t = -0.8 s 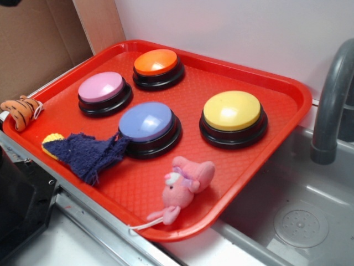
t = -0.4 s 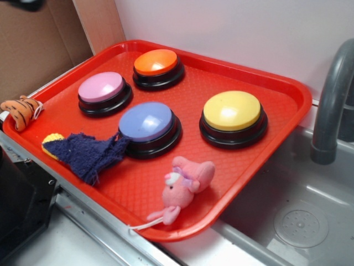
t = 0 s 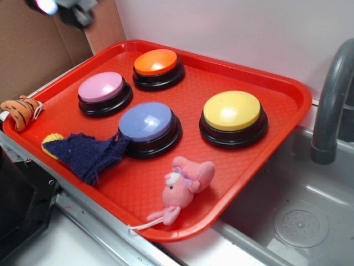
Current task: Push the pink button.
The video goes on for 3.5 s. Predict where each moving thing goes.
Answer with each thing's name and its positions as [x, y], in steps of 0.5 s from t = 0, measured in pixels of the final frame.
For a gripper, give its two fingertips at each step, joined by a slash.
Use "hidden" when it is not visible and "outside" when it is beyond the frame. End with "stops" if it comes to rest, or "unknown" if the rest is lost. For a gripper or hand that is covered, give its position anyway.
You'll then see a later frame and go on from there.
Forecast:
robot's right gripper: [48, 18]/[77, 30] [75, 56]/[101, 72] [71, 57]/[96, 73] [73, 72]/[99, 86] [81, 74]/[111, 86] [75, 72]/[102, 84] [68, 53]/[96, 65] [63, 40]/[92, 52]

